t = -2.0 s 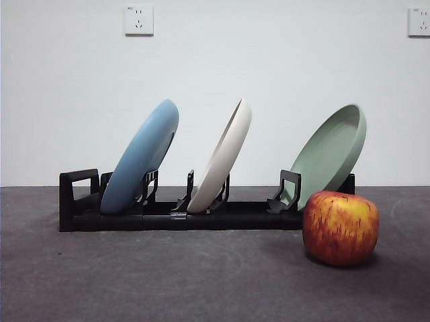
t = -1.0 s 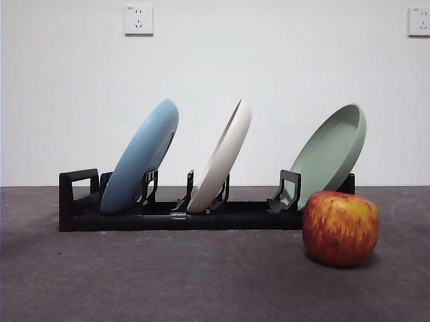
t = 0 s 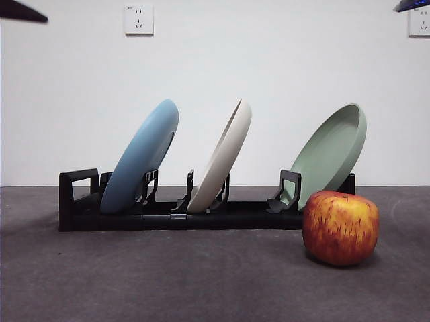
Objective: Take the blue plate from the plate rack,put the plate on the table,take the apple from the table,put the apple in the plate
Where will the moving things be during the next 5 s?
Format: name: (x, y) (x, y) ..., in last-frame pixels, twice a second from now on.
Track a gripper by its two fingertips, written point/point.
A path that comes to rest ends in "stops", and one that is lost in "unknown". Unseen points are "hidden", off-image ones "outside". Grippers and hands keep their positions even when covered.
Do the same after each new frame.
blue plate: (140, 157) (140, 157) (140, 157) (140, 153) (133, 103) (108, 16) (118, 70) (165, 240) (175, 264) stops
left gripper: (47, 20)/(75, 0) (89, 47)/(122, 15) (141, 94)/(174, 77) (155, 111)/(174, 106) (164, 95)/(171, 97) outside (169, 34)/(177, 34) (219, 250)/(228, 261) (206, 221)/(242, 258) outside outside
right gripper: (394, 9)/(398, 11) (396, 13)/(400, 15) (396, 13)/(400, 15) (397, 14)/(401, 16) (397, 14)/(401, 16) outside (404, 27)/(429, 54) (406, 29)/(429, 57) (394, 39)/(427, 67) (317, 136)/(389, 163) (294, 223)/(377, 225)

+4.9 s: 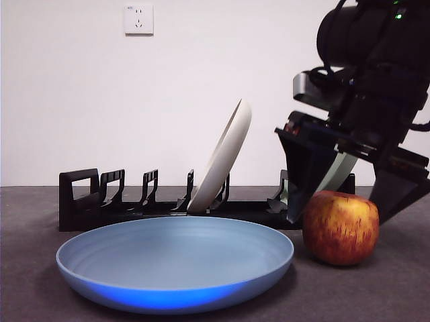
red and yellow apple: (340, 228) (297, 182) (218, 123) (203, 197) (197, 228) stops
right gripper: (292, 222)/(378, 225) (265, 178)/(331, 184) (185, 115)/(250, 133) (163, 195)/(239, 201) (154, 128)/(233, 152) outside outside (330, 106)/(335, 113) (337, 122)/(343, 129) stops

